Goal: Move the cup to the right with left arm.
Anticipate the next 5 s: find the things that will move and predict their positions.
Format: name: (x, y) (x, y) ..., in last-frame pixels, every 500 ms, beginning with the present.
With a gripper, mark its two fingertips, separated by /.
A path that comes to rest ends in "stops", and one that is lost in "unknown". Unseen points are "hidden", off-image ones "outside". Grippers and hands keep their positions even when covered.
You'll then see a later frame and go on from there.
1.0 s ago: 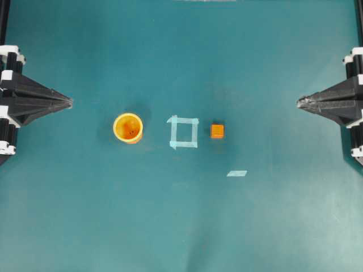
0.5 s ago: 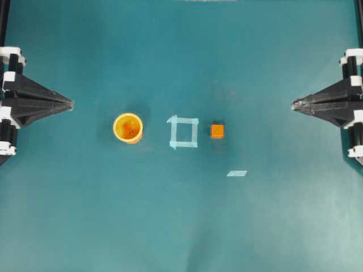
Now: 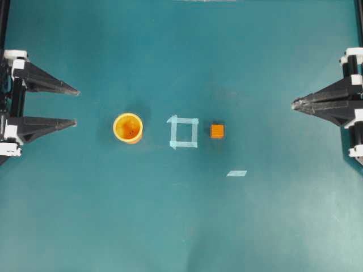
orange cup: (128, 128) (128, 128) (128, 128) (128, 128) (129, 128) (132, 129) (137, 128) (148, 122) (177, 119) (220, 120) (251, 125)
robot's left gripper: (74, 86)/(71, 123) (92, 101)/(89, 136) (102, 110)/(100, 146) (110, 108)/(110, 143) (123, 115)/(122, 150) (133, 117)/(133, 152) (145, 115)/(146, 145) (155, 110)/(155, 140) (187, 106)/(188, 137) (229, 107)/(230, 139) (259, 116)/(259, 147)

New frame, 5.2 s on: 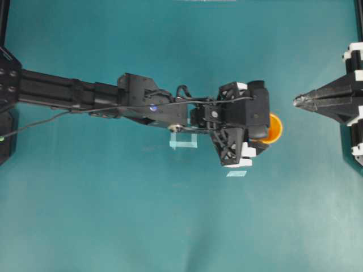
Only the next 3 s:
orange cup: (267, 128) (284, 129) (301, 129) (302, 128) (303, 126) stops
robot's left gripper: (273, 116)/(274, 148) (294, 117)/(295, 148) (309, 118)/(311, 148) (310, 117)/(312, 147) (310, 115)/(312, 144) stops

